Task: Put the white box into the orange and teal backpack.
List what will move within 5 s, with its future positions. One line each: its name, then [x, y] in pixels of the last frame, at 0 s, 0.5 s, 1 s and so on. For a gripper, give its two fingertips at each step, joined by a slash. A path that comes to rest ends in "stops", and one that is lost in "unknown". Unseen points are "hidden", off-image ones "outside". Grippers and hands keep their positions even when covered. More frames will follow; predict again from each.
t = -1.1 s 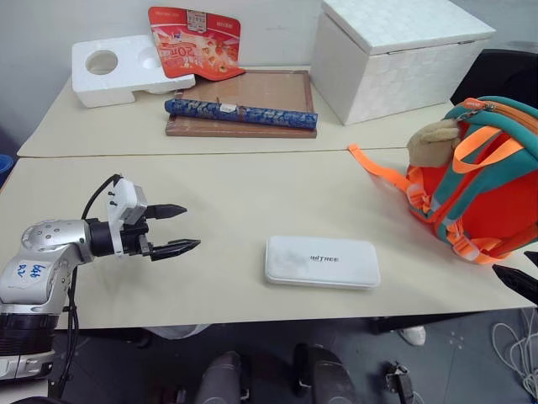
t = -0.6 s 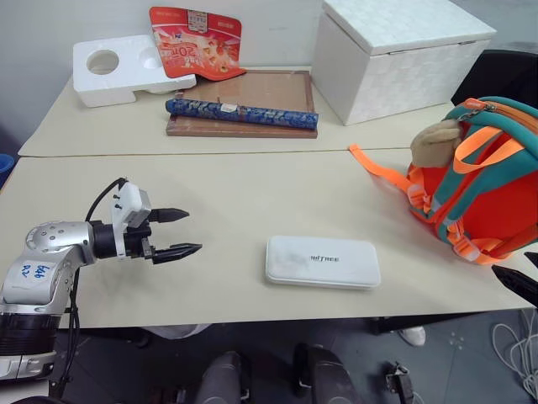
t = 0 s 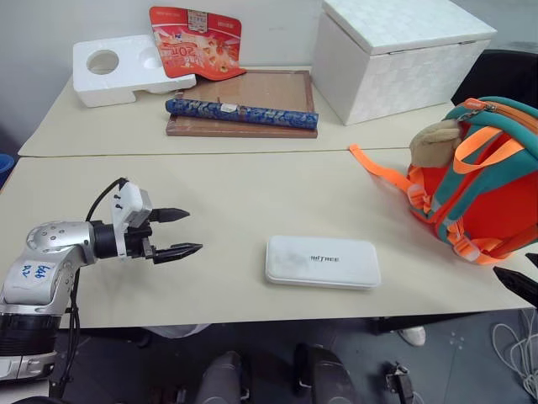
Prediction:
white flat box: [323, 262] [323, 262] [323, 262] [323, 262] [321, 259] [317, 253] [306, 236] [279, 181] [277, 167] [259, 140] [275, 112]
orange and teal backpack: [486, 178] [486, 178] [486, 178] [486, 178] [486, 178] [486, 178] [486, 179] [488, 180] [486, 170] [464, 174] [416, 196]
beige plush zipper charm: [435, 144] [435, 144] [435, 144] [435, 144] [435, 144] [435, 144] [436, 144] [438, 145] [442, 127] [408, 147] [347, 193]
left gripper: [191, 214]/[203, 246] [230, 239]/[239, 274] [255, 255]/[257, 264] [258, 257]/[261, 261] [254, 249]/[262, 254] [271, 247]/[280, 247] [271, 234]/[281, 230] [239, 189]/[248, 183] [238, 177]/[247, 171] [221, 156]/[231, 149] [225, 131]/[235, 127]
right gripper: [493, 268]/[525, 253] [403, 279]/[422, 248] [383, 262]/[386, 254] [376, 256]/[377, 252] [375, 263]/[376, 259] [370, 262]/[371, 257] [378, 253]/[385, 248] [446, 205]/[488, 196] [425, 164]/[462, 158] [400, 179]/[427, 178] [392, 236]/[410, 218]

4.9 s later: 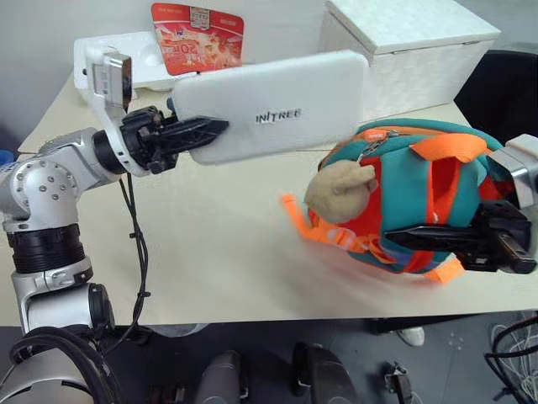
white flat box: [271, 108] [293, 130] [299, 147] [368, 165] [379, 174] [390, 184] [403, 196] hidden hidden hidden hidden
orange and teal backpack: [414, 195] [423, 199] [423, 199] [448, 208] [444, 209] [439, 210] [434, 210] [437, 207] [438, 207] [433, 206] [422, 200]
beige plush zipper charm: [340, 191] [377, 201] [382, 205] [389, 199] [386, 207] [382, 215] [377, 223] [374, 206] [374, 199] [358, 176] [323, 161]
left gripper: [219, 131]/[230, 124] [249, 132]/[255, 140] [256, 135]/[262, 155] [338, 151]/[342, 167] [351, 157]/[353, 176] [365, 165]/[365, 186] [382, 168]/[381, 198] [362, 173]/[361, 211] [376, 180]/[380, 219] [356, 167]/[359, 196] [316, 153]/[316, 175]
right gripper: [384, 235]/[403, 217] [425, 239]/[435, 222] [402, 235]/[416, 221] [385, 234]/[403, 220] [384, 239]/[402, 224] [384, 244]/[403, 230] [383, 250]/[402, 235] [379, 246]/[398, 231] [376, 247]/[395, 233] [384, 250]/[403, 235] [393, 243]/[410, 230]

